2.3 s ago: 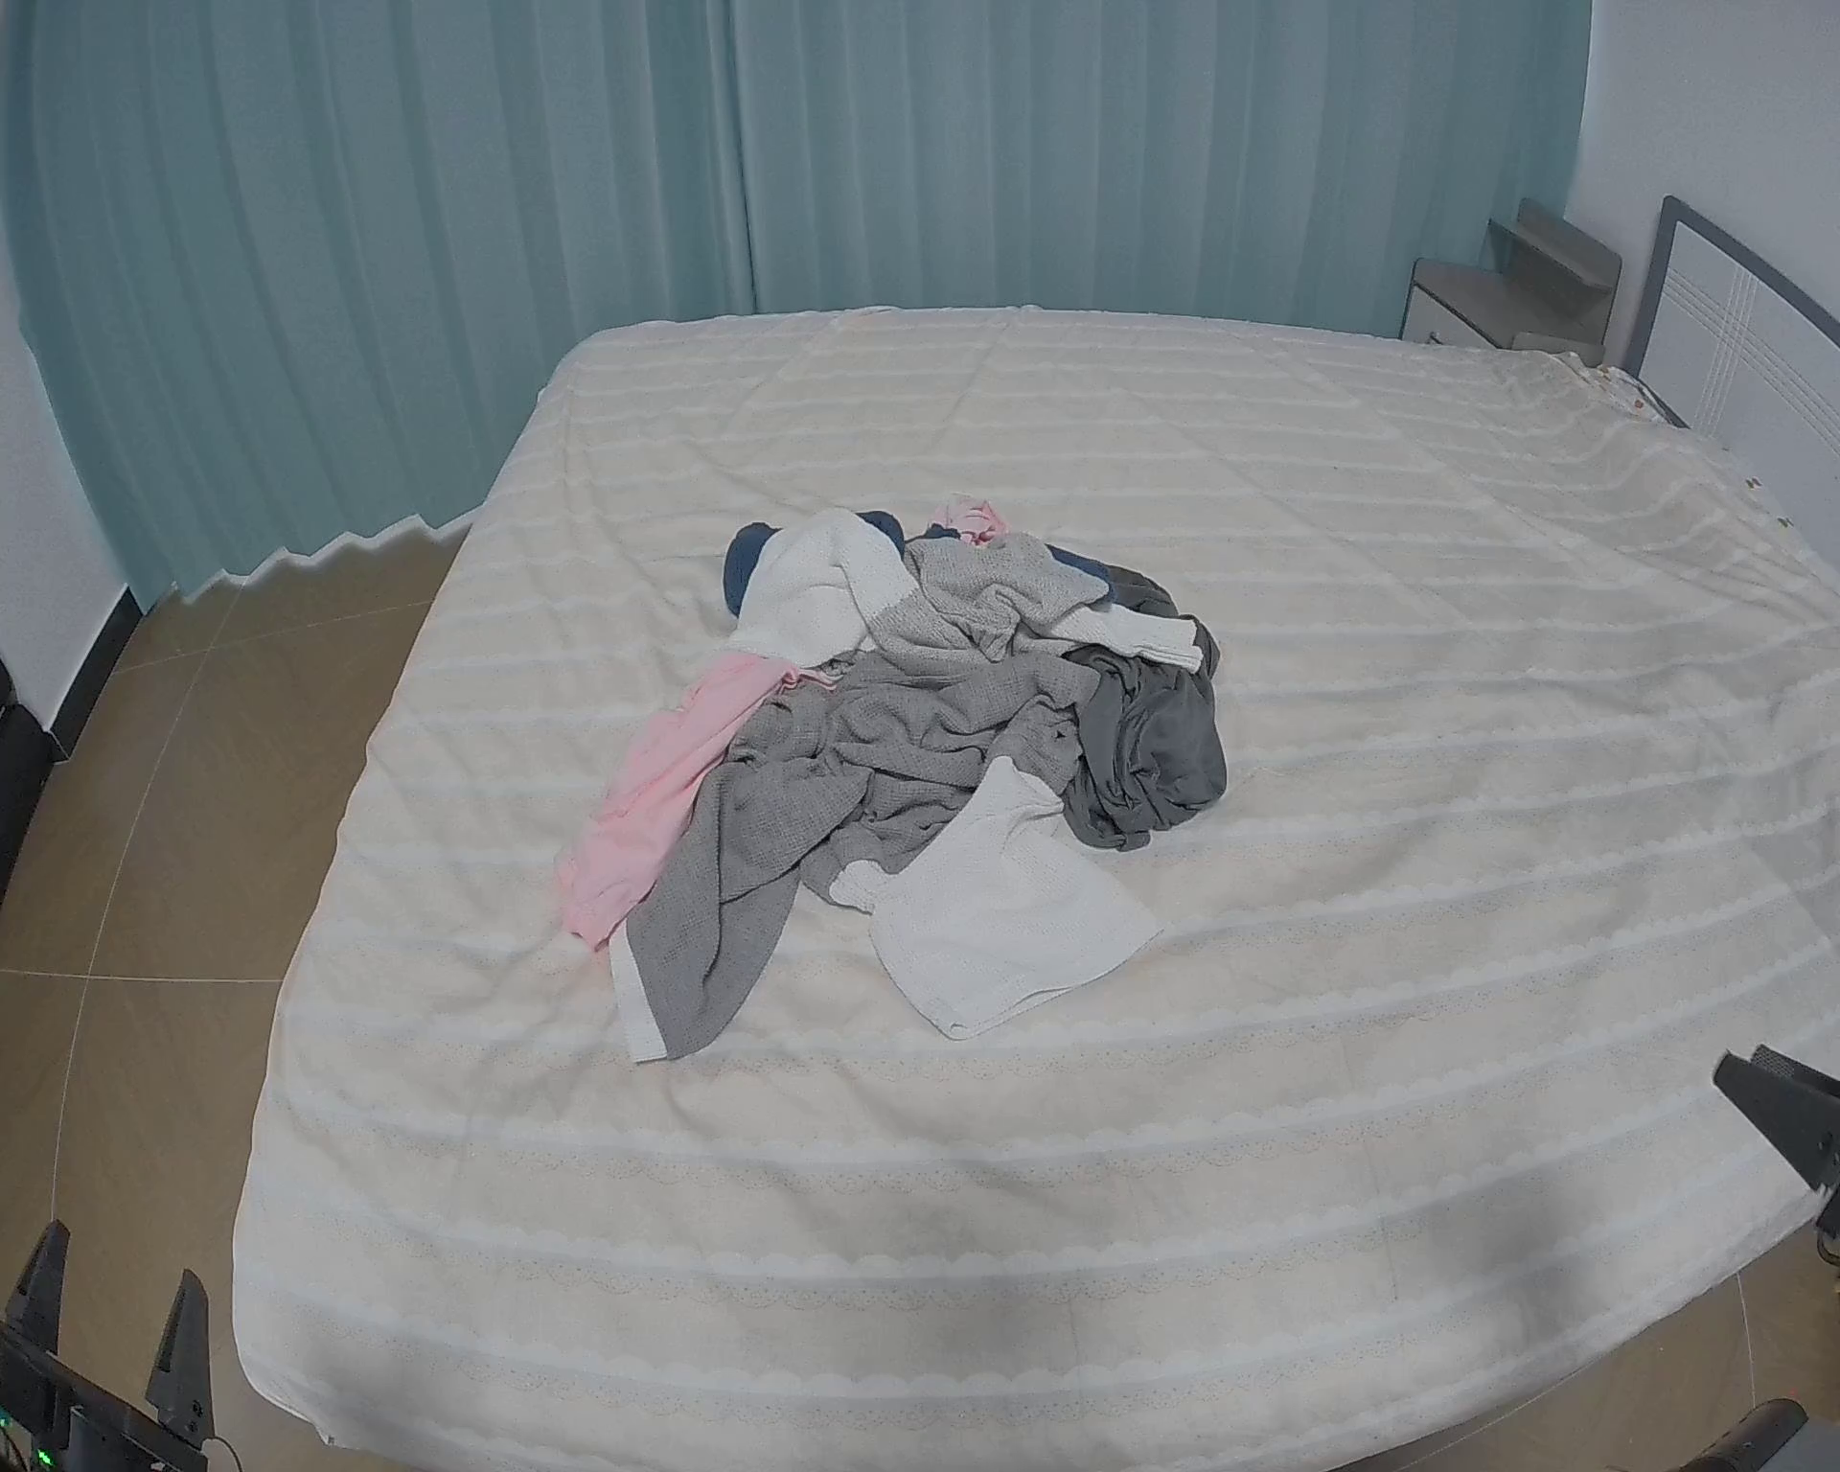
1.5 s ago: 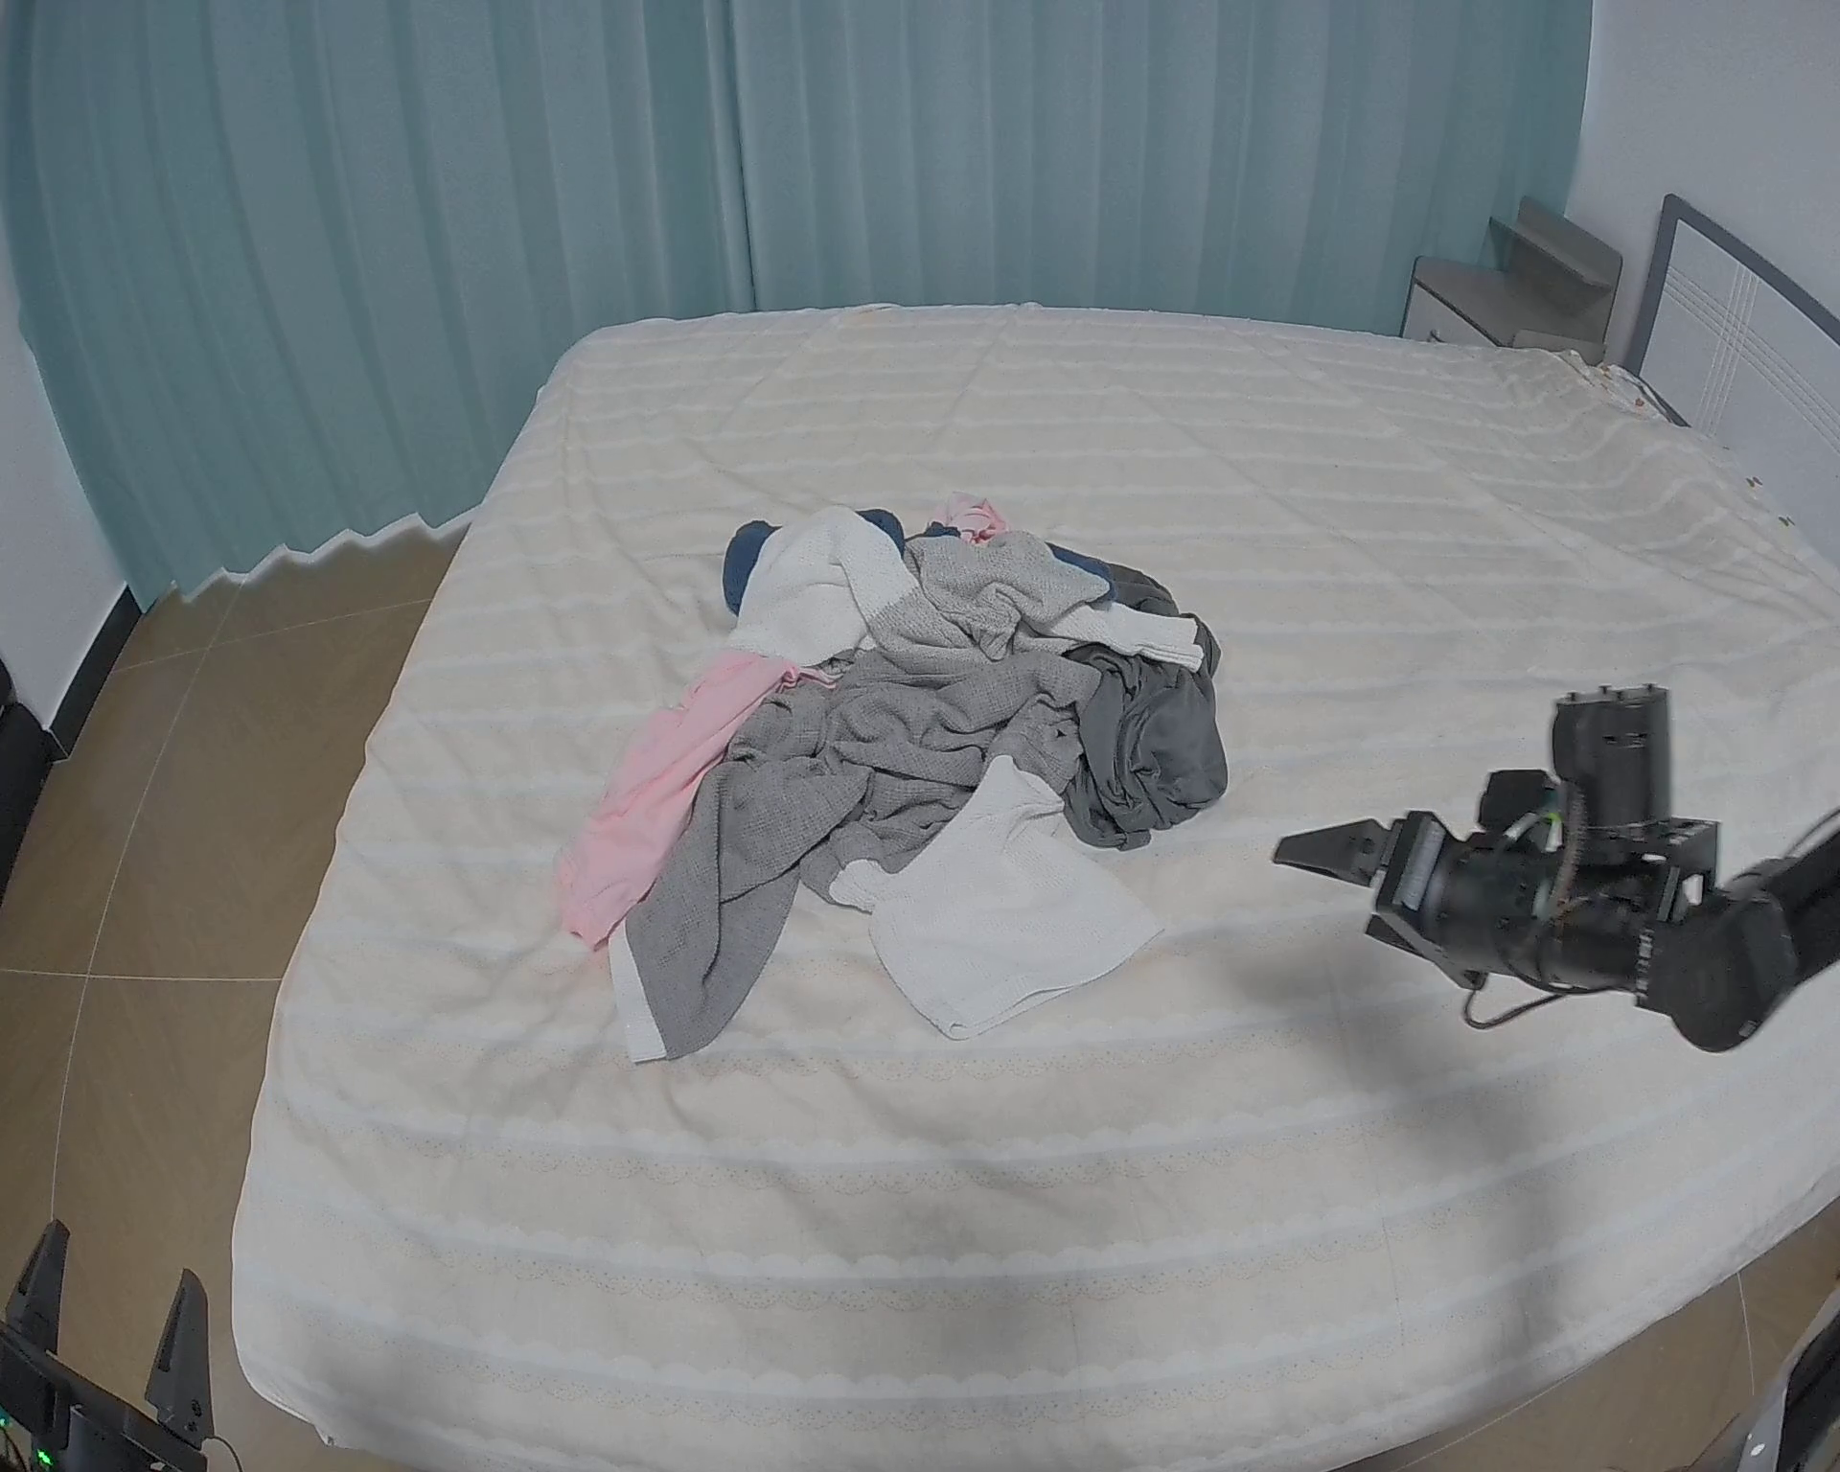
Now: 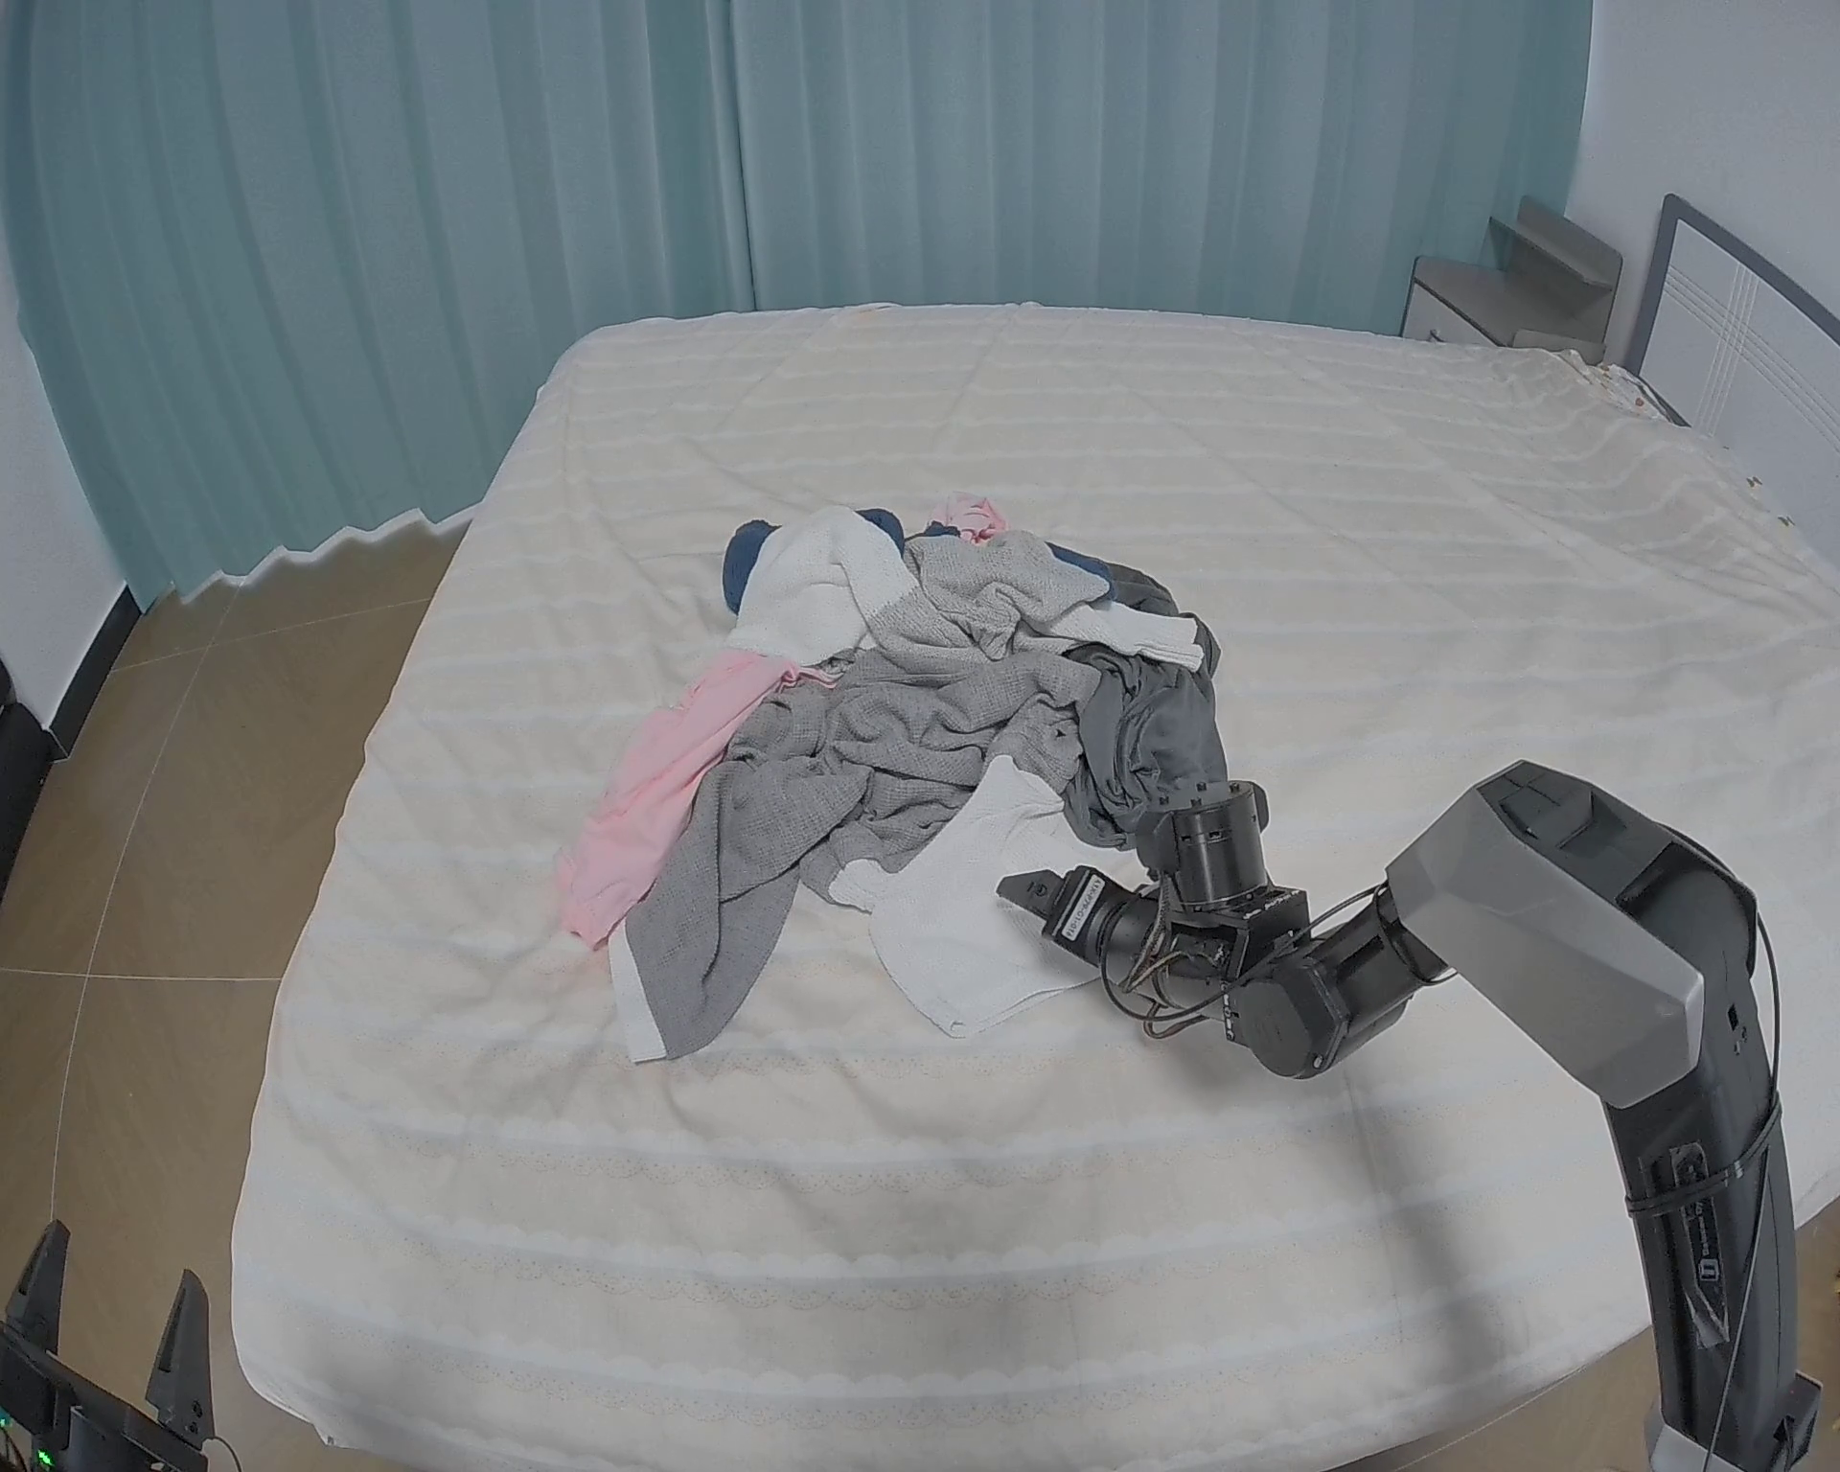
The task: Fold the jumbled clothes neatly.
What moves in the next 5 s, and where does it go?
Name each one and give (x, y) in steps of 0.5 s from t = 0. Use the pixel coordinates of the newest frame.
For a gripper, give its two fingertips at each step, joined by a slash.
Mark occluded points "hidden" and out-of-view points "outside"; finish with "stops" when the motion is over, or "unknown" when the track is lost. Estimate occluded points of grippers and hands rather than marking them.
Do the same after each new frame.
gray T-shirt with white sleeves: (880, 831) (883, 831) (897, 840) (941, 893) (975, 931) (991, 935) (1019, 916) (1052, 807) (1085, 699) (1095, 637) (1089, 607)
robot's left gripper: (60, 1231)/(182, 1280) (60, 1231)/(183, 1280) (60, 1231)/(183, 1280) (60, 1231)/(183, 1280) (60, 1231)/(183, 1280) (67, 1231)/(193, 1287) (18, 1175)/(146, 1333) (218, 1249)/(358, 1470) (426, 1312)/outside (575, 1202)/(662, 1390) (696, 1136)/(796, 1289)
robot's right gripper: (1001, 875)/(1094, 935) (1033, 889)/(1039, 893) (1102, 996)/(1108, 999) (1219, 1155)/(1225, 1156) (1282, 1176)/(1288, 1176) (1335, 1132)/(1340, 1132) (1474, 991)/(1475, 990) (1632, 536)/(1626, 545) (1307, 186)/(1307, 206) outside/(1118, 2) outside

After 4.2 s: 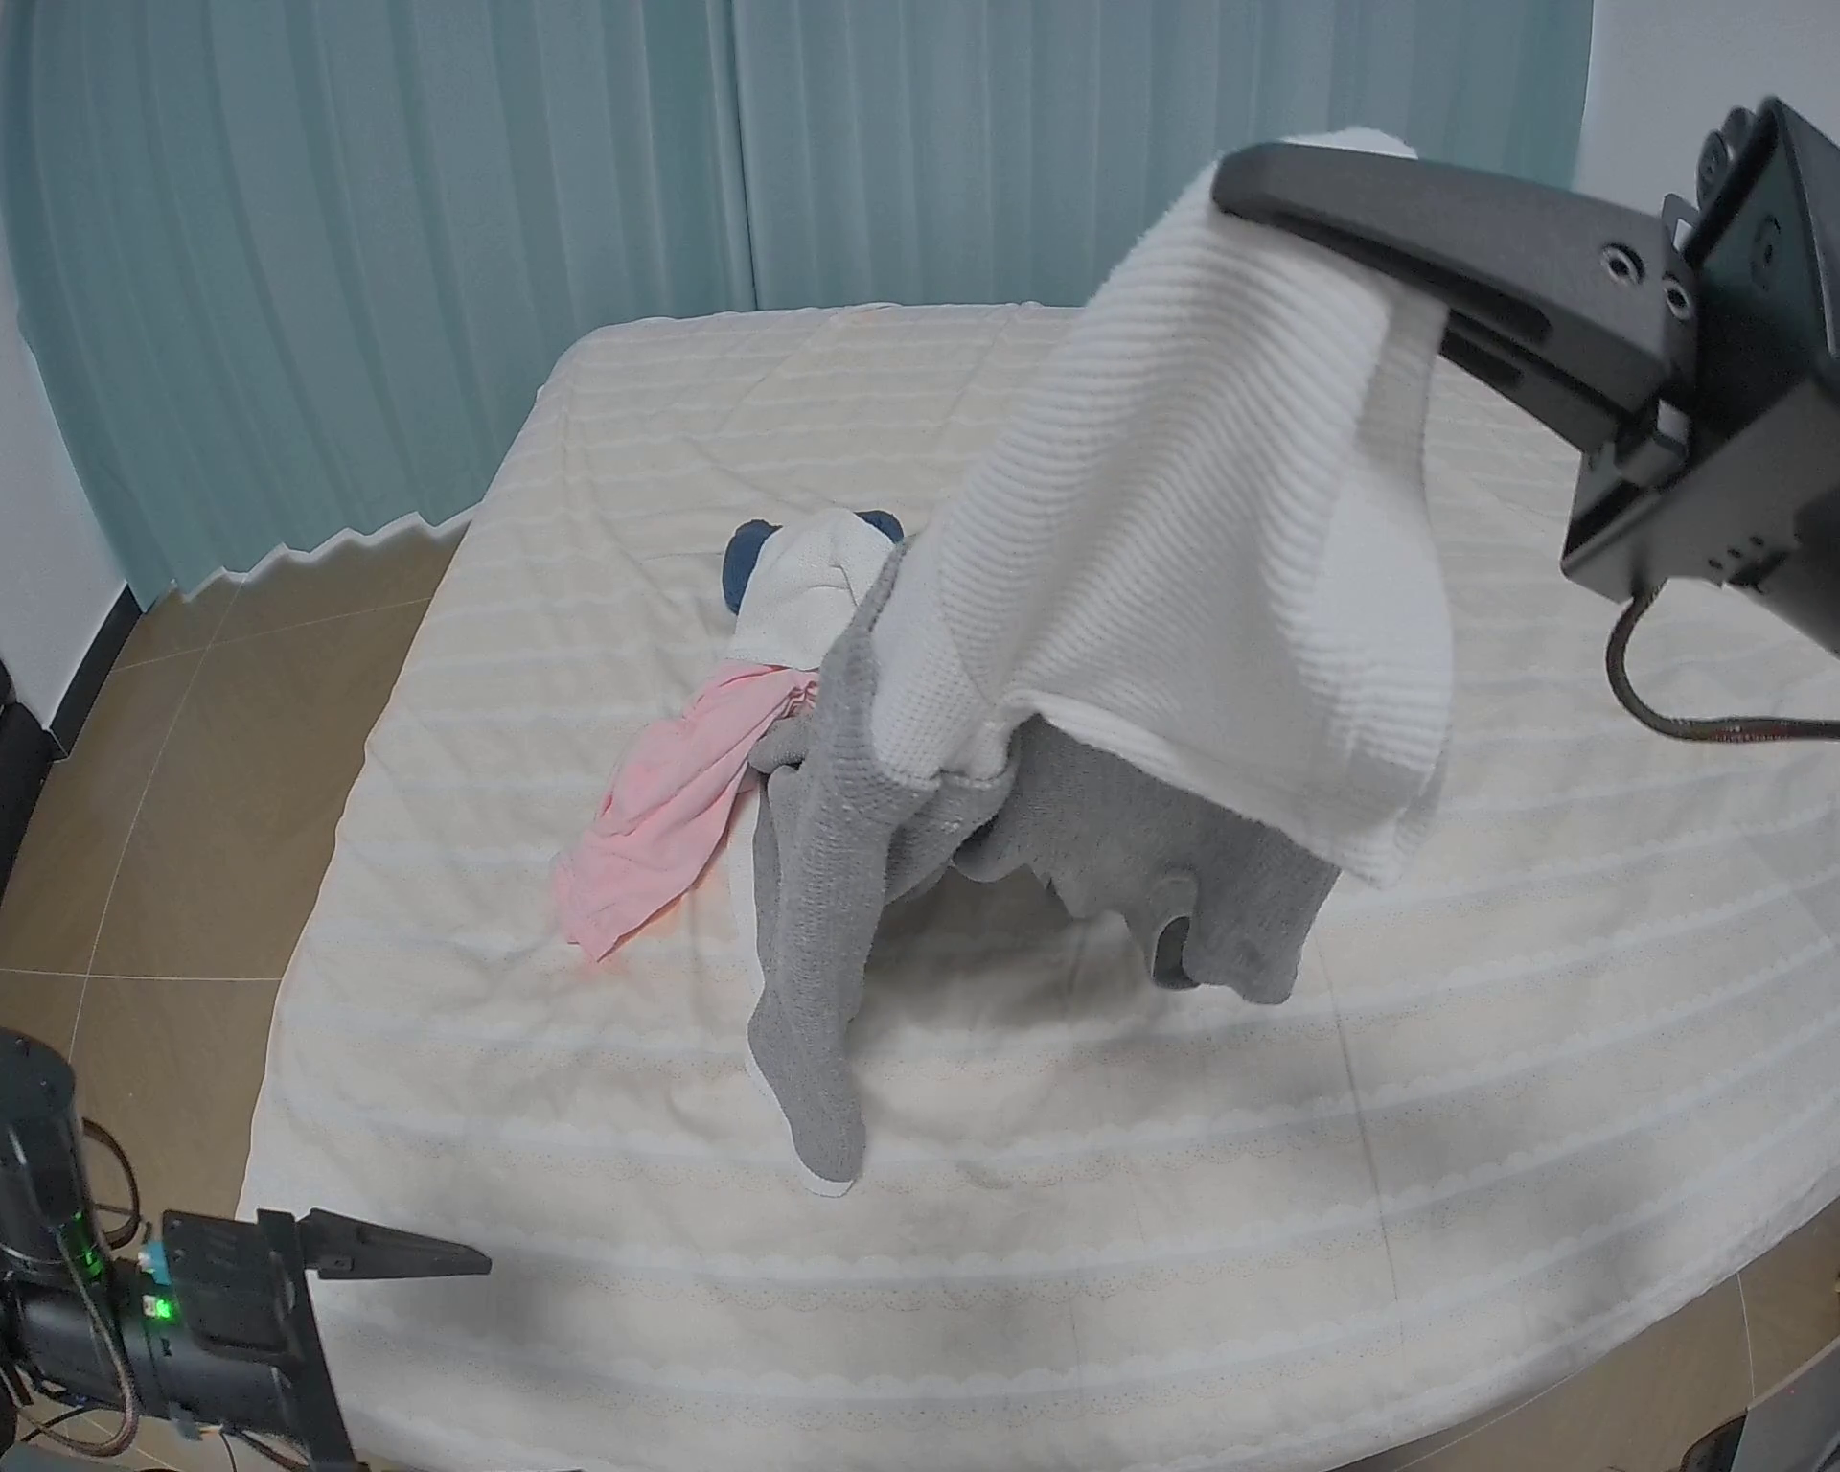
gray T-shirt with white sleeves: (1098, 655) (1092, 625) (1087, 595) (1138, 592) (1171, 614) (1169, 637) (1173, 655) (1189, 693) (1178, 777) (1098, 730) (967, 543)
robot's left gripper: (487, 1254)/(575, 1462) (620, 1157)/(712, 1333) (745, 1114)/(848, 1266) (827, 1030)/(968, 1148) (777, 1111)/(921, 1220) (795, 1091)/(964, 1181) (767, 1051)/(945, 1099) (769, 1094)/(778, 1096) (602, 1007)/(611, 1008) (359, 676)/(369, 674) (236, 374)/(245, 370)
robot's right gripper: (1197, 99)/(1200, 122) outside outside outside outside outside outside/(1293, 19) (1386, 95)/(1381, 122) (1503, 318)/(1502, 333) (1628, 296)/(1628, 307) (1760, 75)/(1760, 87)

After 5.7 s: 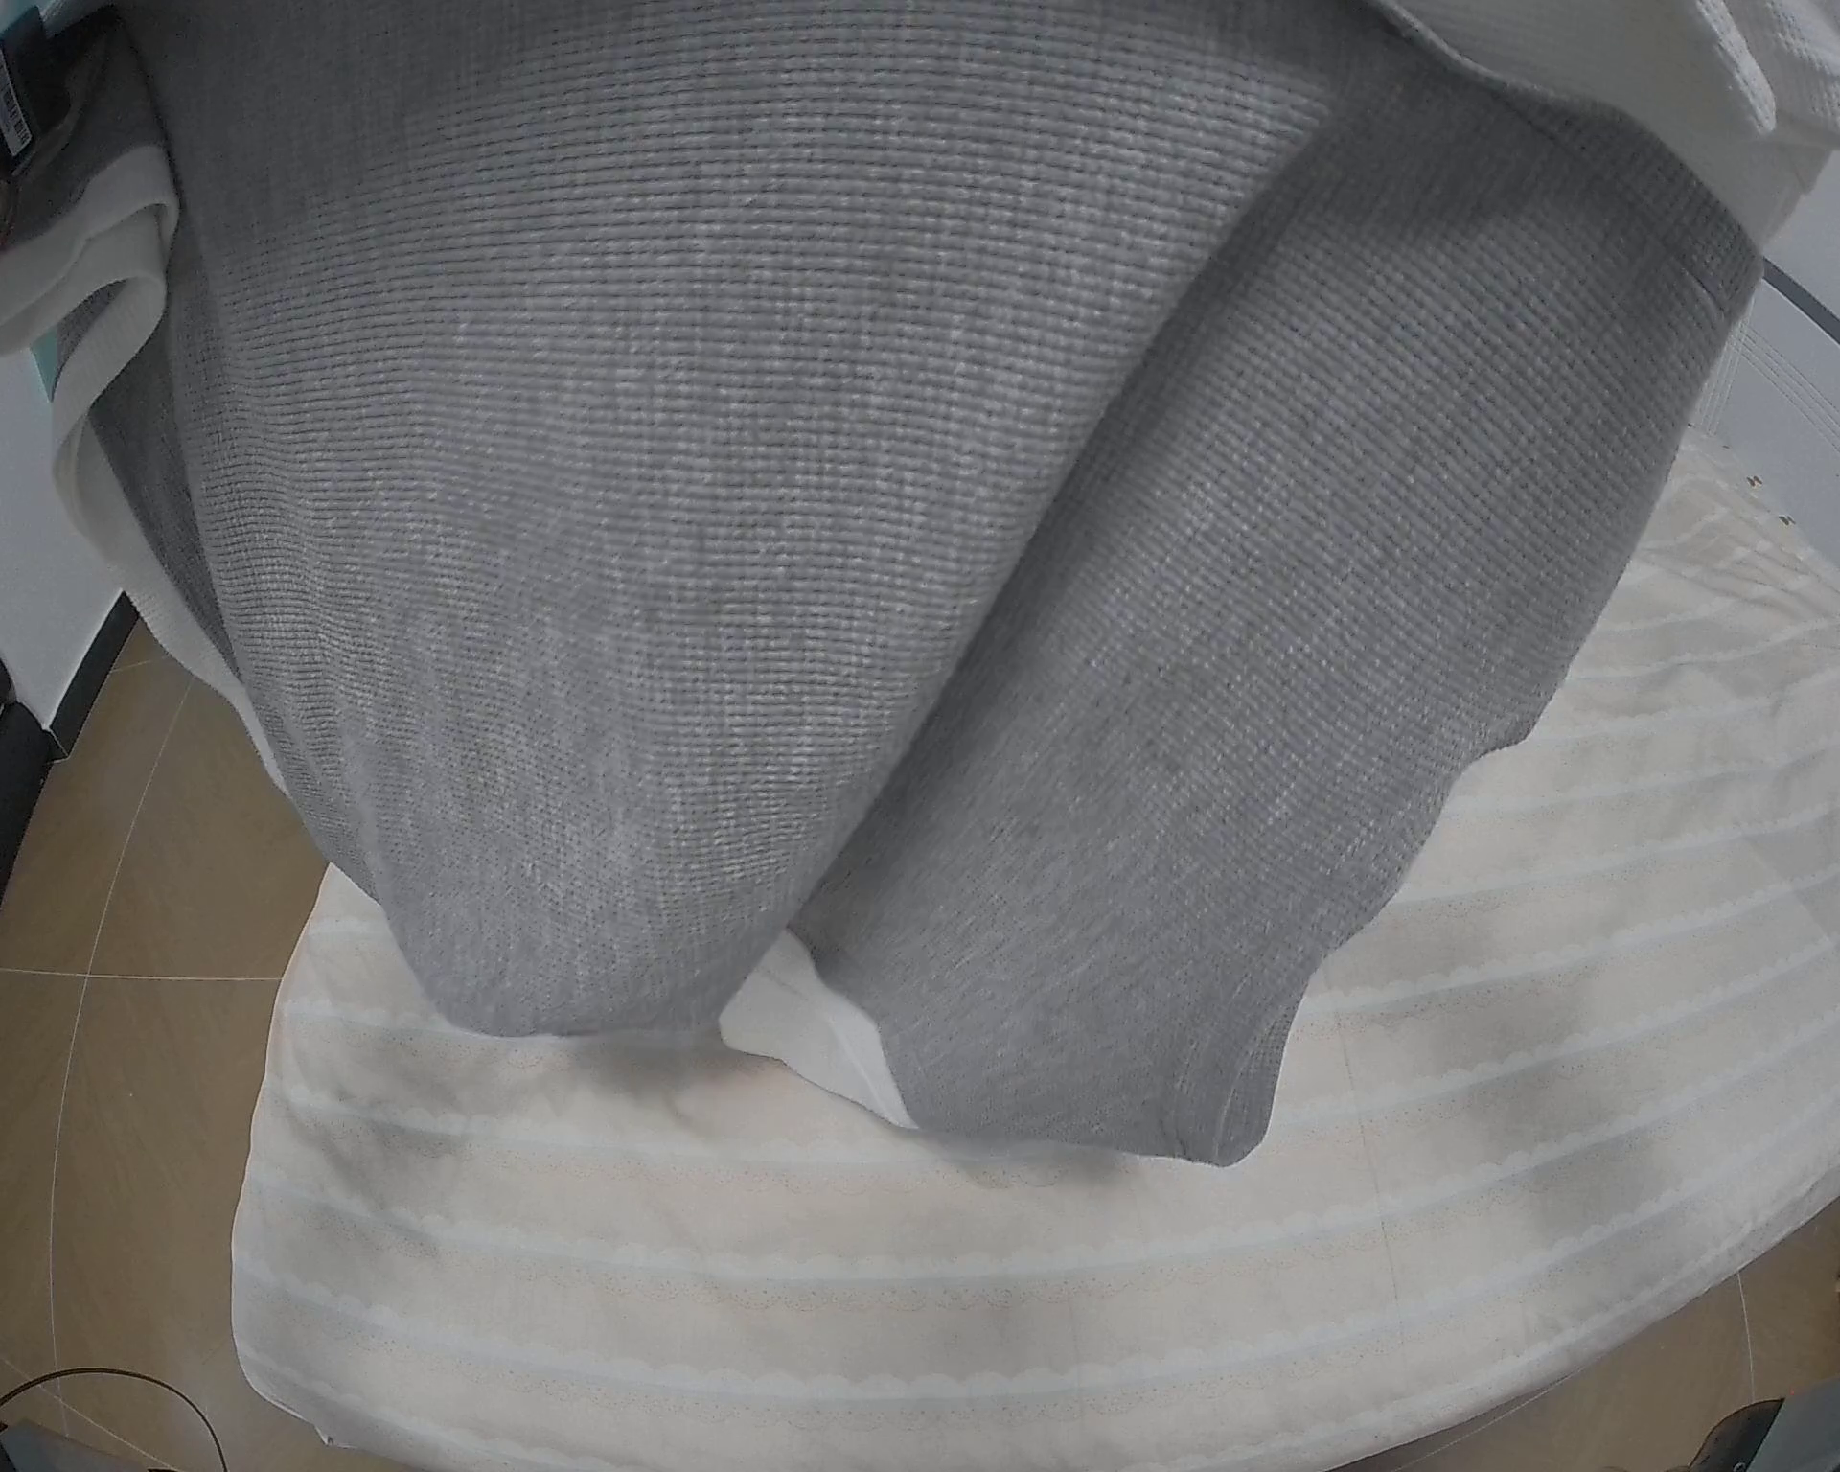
robot's left gripper: (69, 38)/(77, 30) (56, 28)/(64, 21) outside/(44, 11) outside/(20, 42) outside outside outside outside outside outside outside

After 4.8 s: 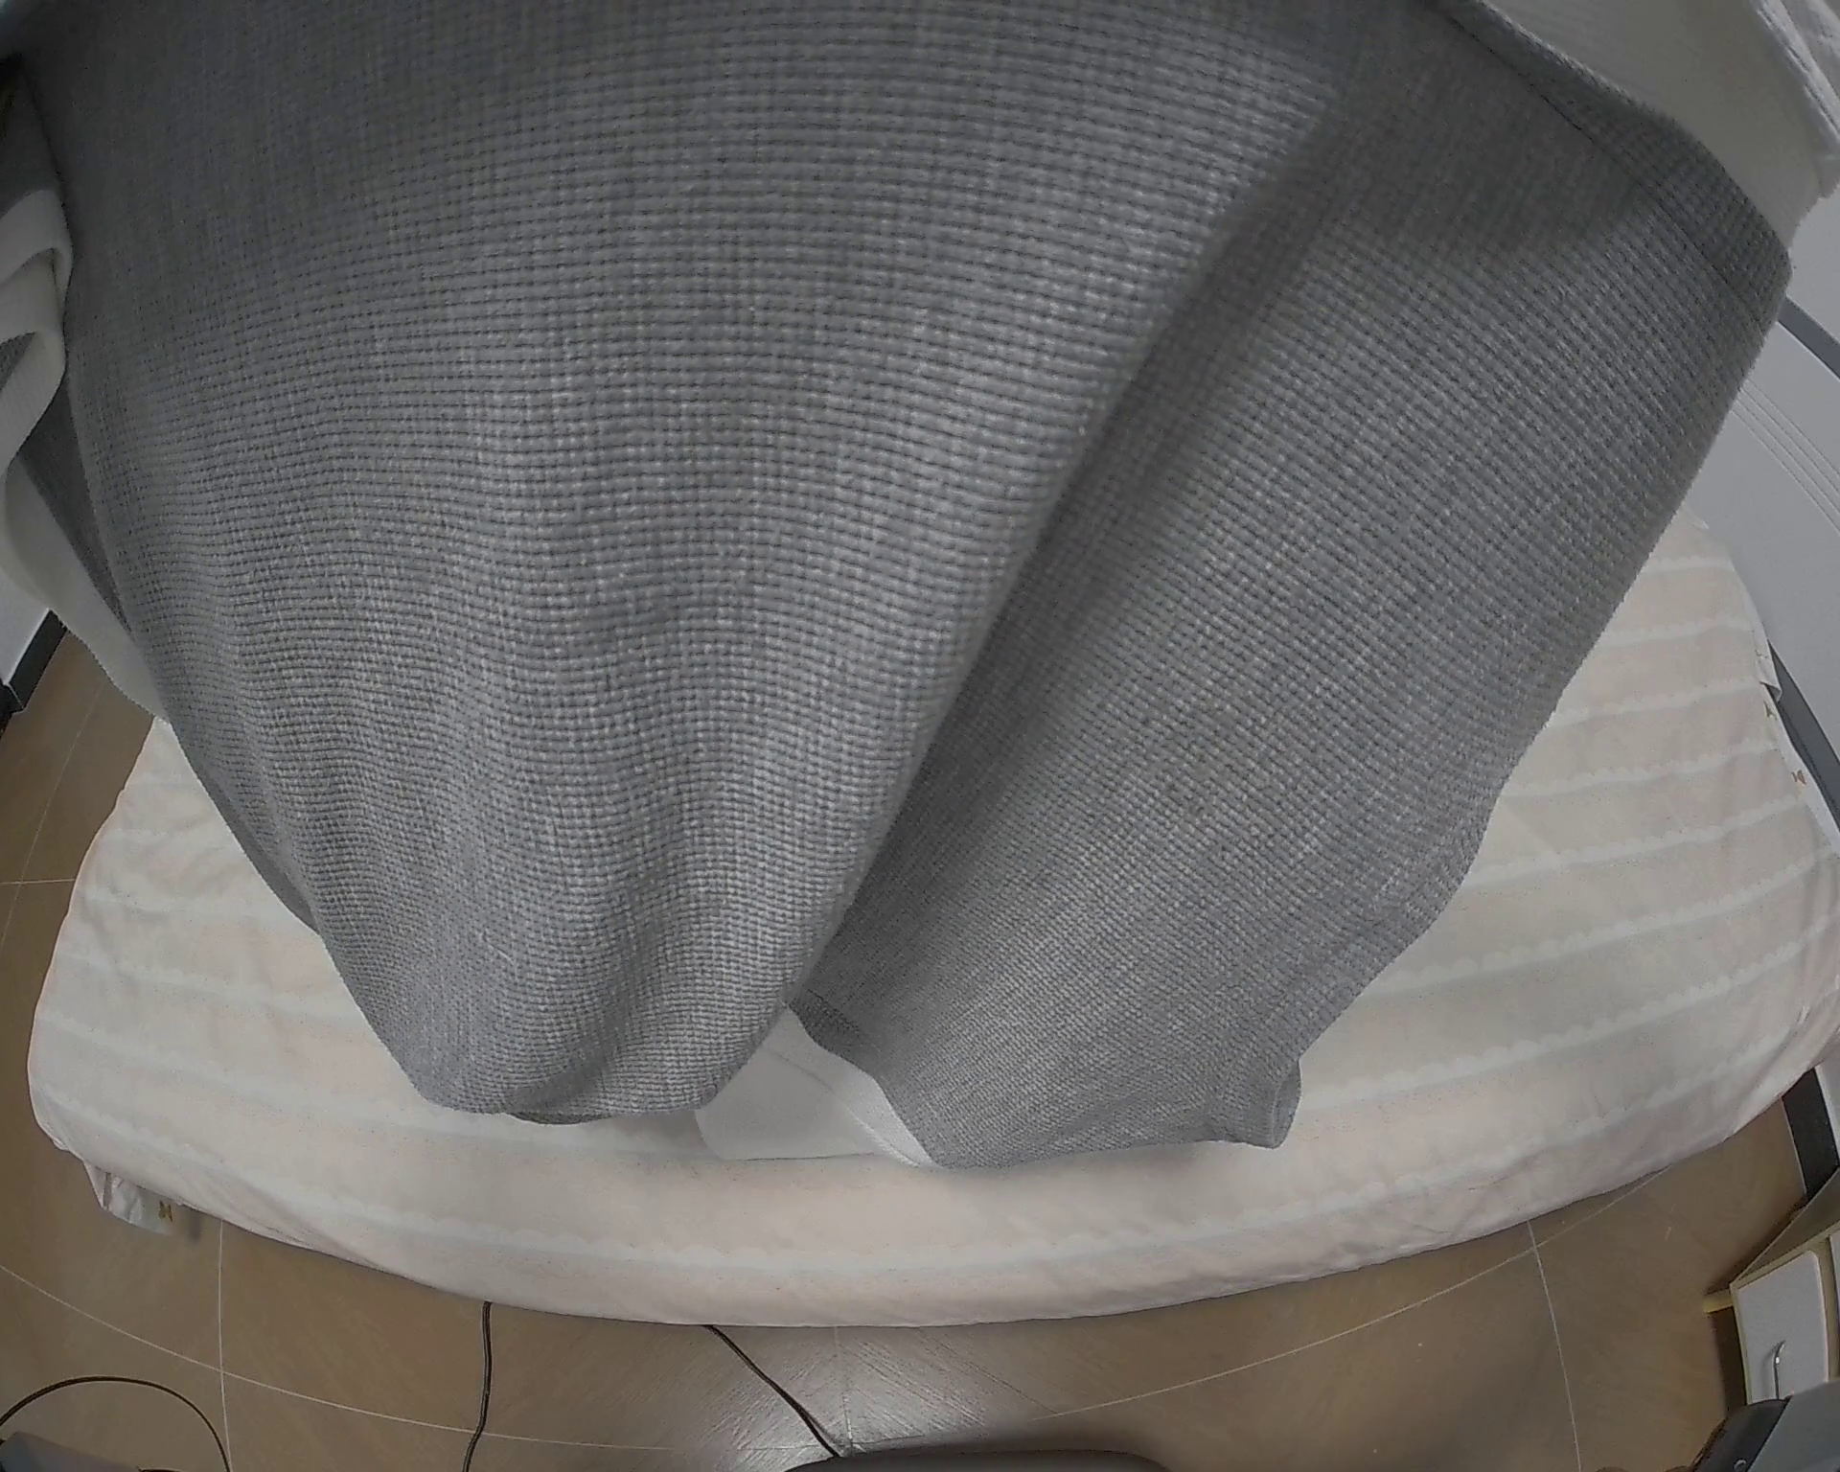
gray T-shirt with white sleeves: (871, 509) (890, 523) (909, 538) (925, 581) (940, 635) (962, 676) (1013, 711) (998, 734) (963, 792) (948, 874) (945, 904)
robot's left gripper: outside outside outside outside outside (126, 553)/(132, 551) (351, 453)/(359, 450) (512, 388)/(519, 384) (539, 440)/(545, 437) (513, 607)/(626, 567) (506, 714)/(617, 695)
robot's right gripper: outside outside outside outside outside outside (1705, 160)/(1708, 172) (1446, 230)/(1451, 238) (1335, 315)/(1339, 321) (1269, 380)/(1329, 475) (1287, 494)/(1351, 584)

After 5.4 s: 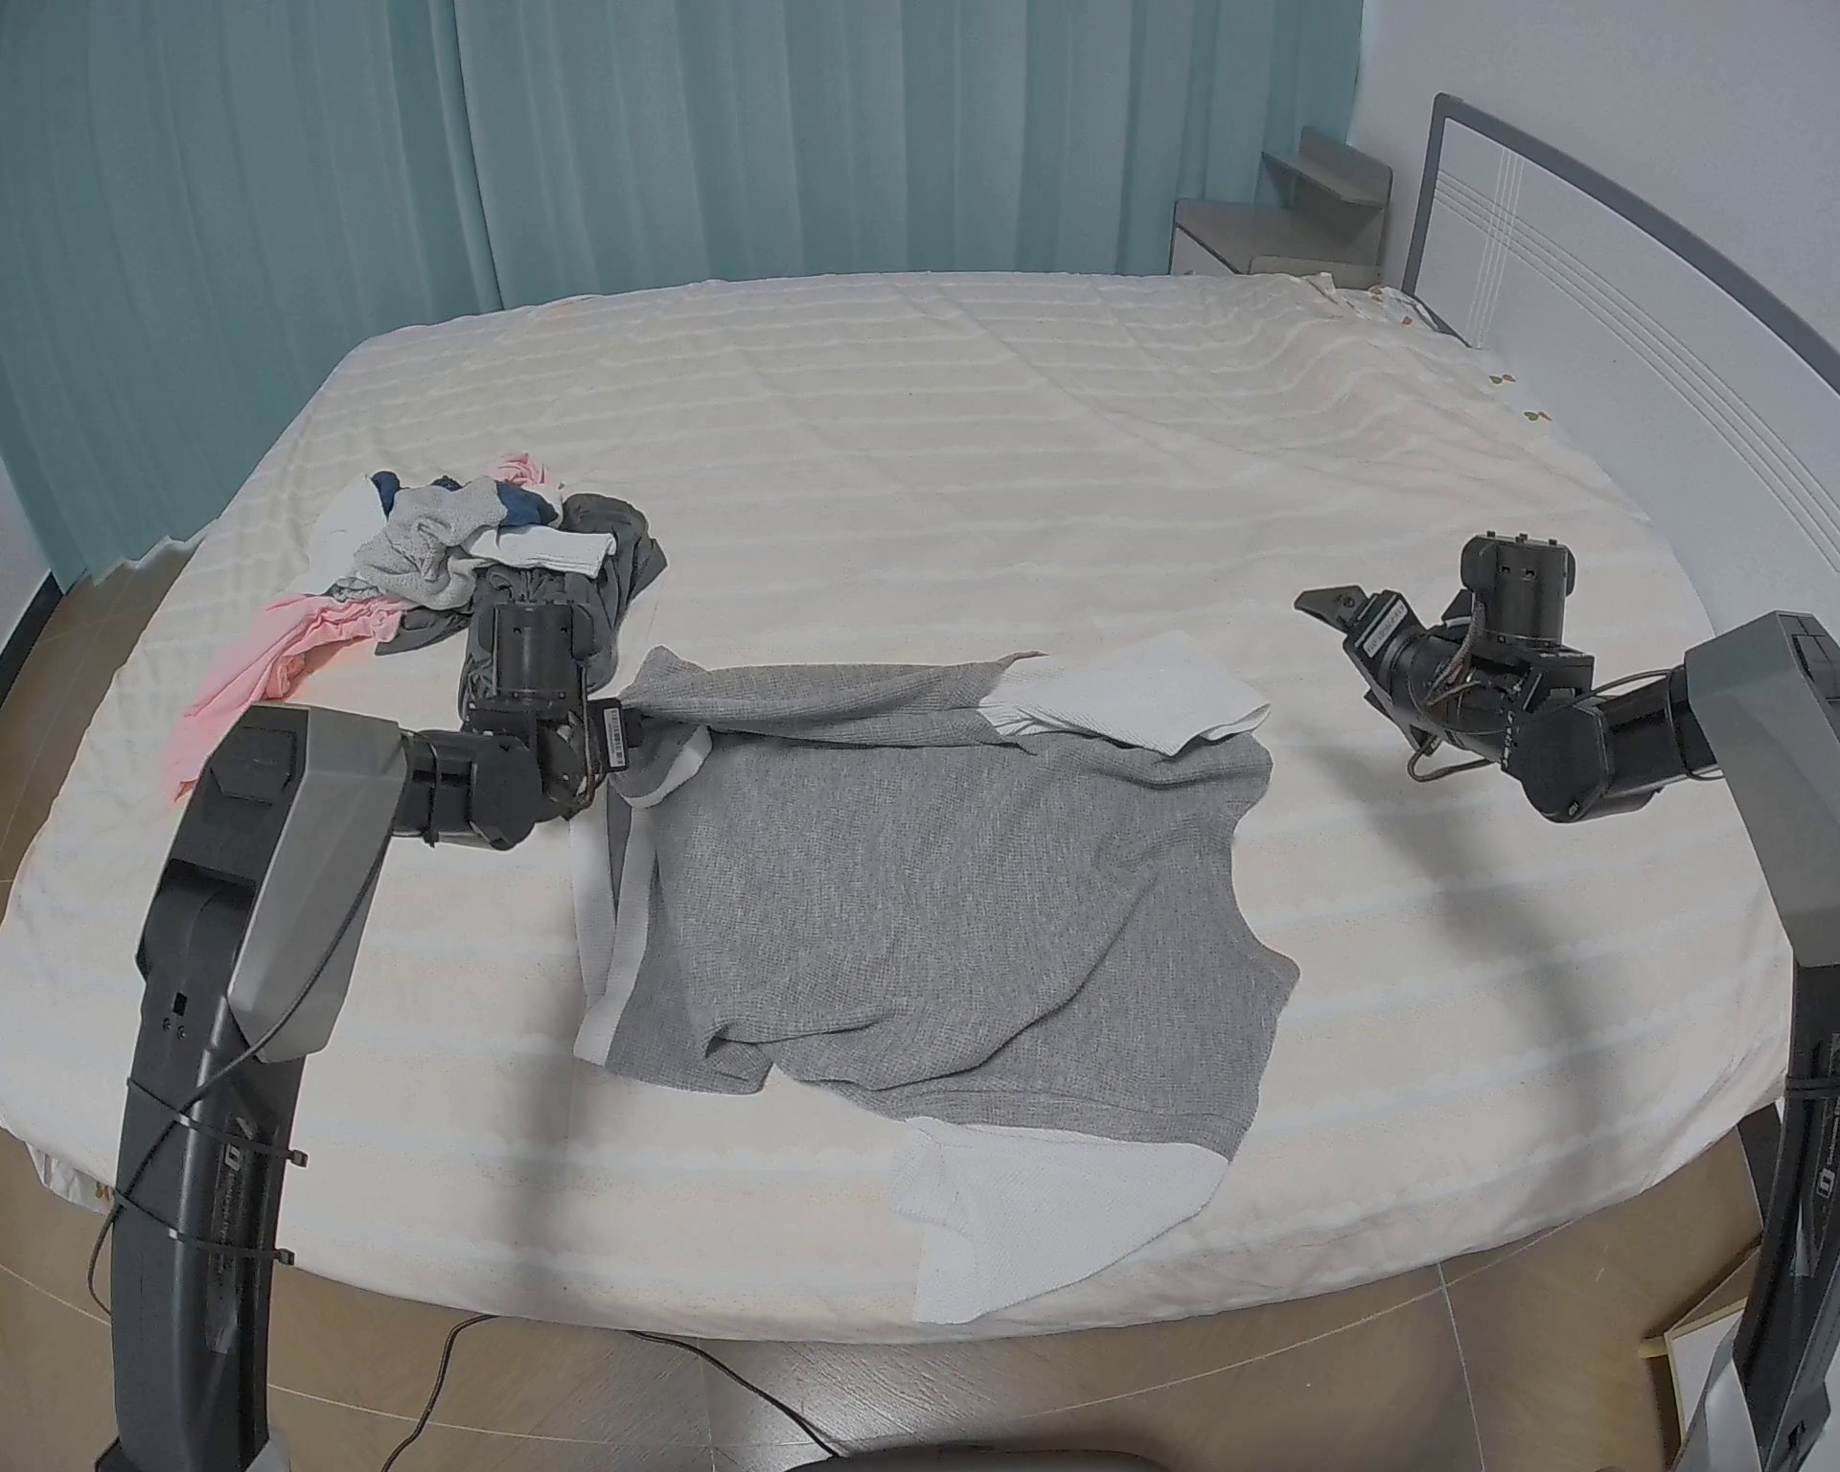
gray T-shirt with white sleeves: (943, 929) (937, 926) (940, 929) (937, 940) (933, 1006) (931, 1070) (931, 1108) stops
robot's left gripper: (487, 723)/(600, 706) (452, 658)/(581, 650) (426, 703)/(568, 681) (388, 705)/(538, 646) (401, 710)/(556, 648) (390, 692)/(544, 624) (302, 704)/(460, 605) (77, 854)/(176, 728) outside outside (48, 1263)/(115, 1368)
robot's right gripper: (1299, 604)/(1365, 692) (1327, 645)/(1392, 739) (1354, 701)/(1418, 798) (1370, 759)/(1428, 852) (1359, 826)/(1411, 914) (1329, 901)/(1385, 976) (1289, 946)/(1345, 1004) (1246, 990)/(1304, 1043) (1217, 997)/(1276, 1047) (1236, 1022)/(1238, 1024) (1306, 1009)/(1308, 1011)

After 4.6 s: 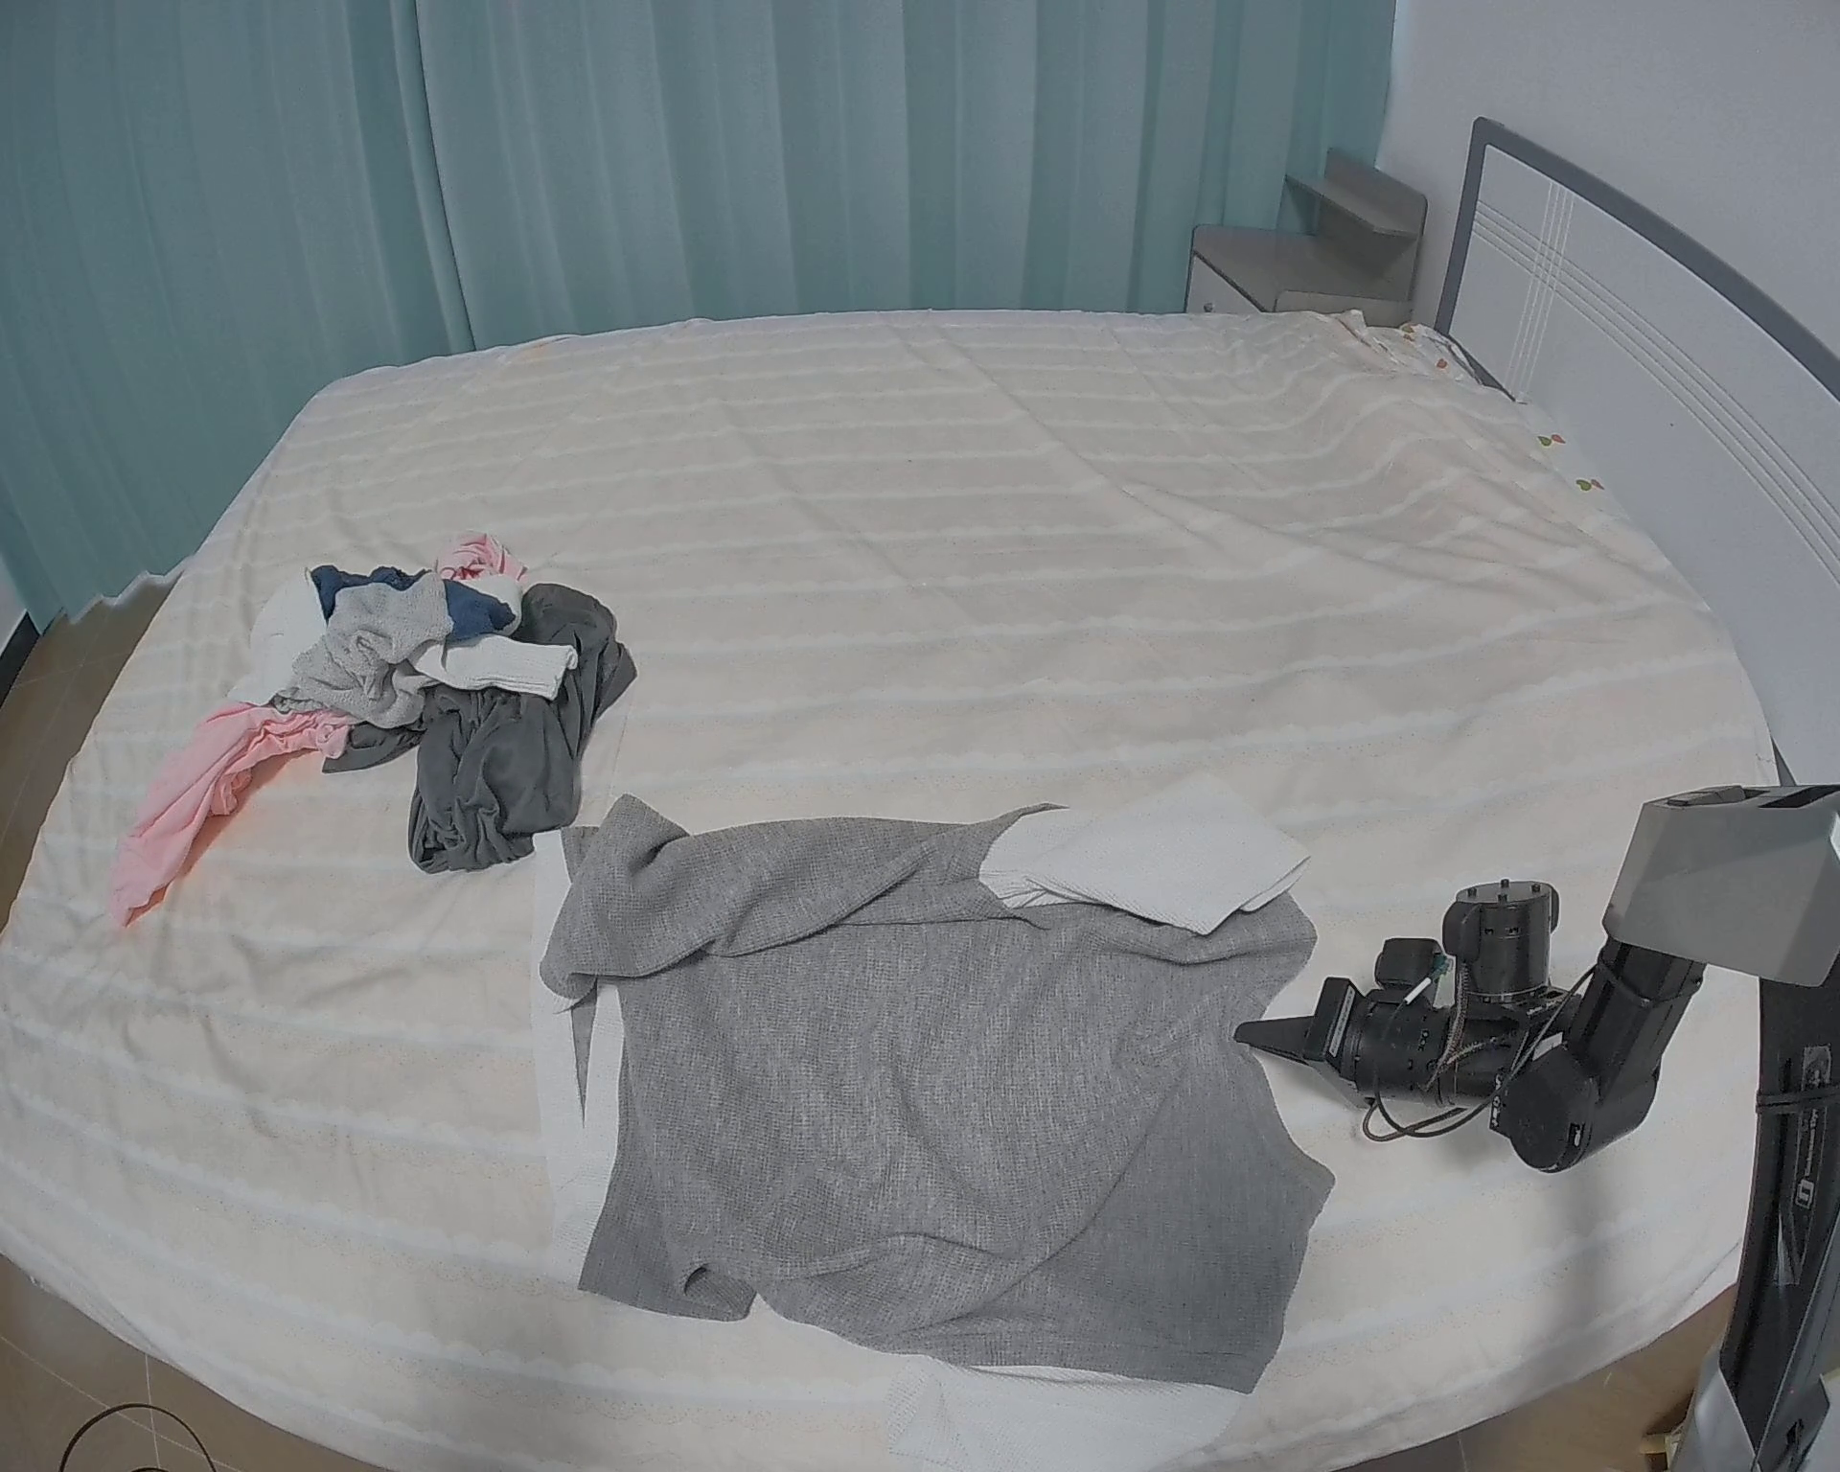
gray T-shirt with white sleeves: (931, 1113) (947, 1106) (979, 1090) (999, 1081) stops
robot's left gripper: outside (70, 1288)/(145, 1393) (128, 1327)/(221, 1432) (149, 1323)/(245, 1425) (108, 1236)/(187, 1343) (214, 1097)/(299, 1133) (441, 950)/(565, 942) (606, 899)/(742, 940) (635, 902)/(763, 958) (648, 940)/(774, 998) (614, 873)/(742, 920)
robot's right gripper: (1236, 1020)/(1238, 1022) (1349, 1005)/(1351, 1006) (1443, 976)/(1445, 978) (1517, 928)/(1518, 930) (1519, 937)/(1524, 946) (1480, 941)/(1515, 1002) (1464, 974)/(1496, 1038) (1460, 993)/(1489, 1058) stops

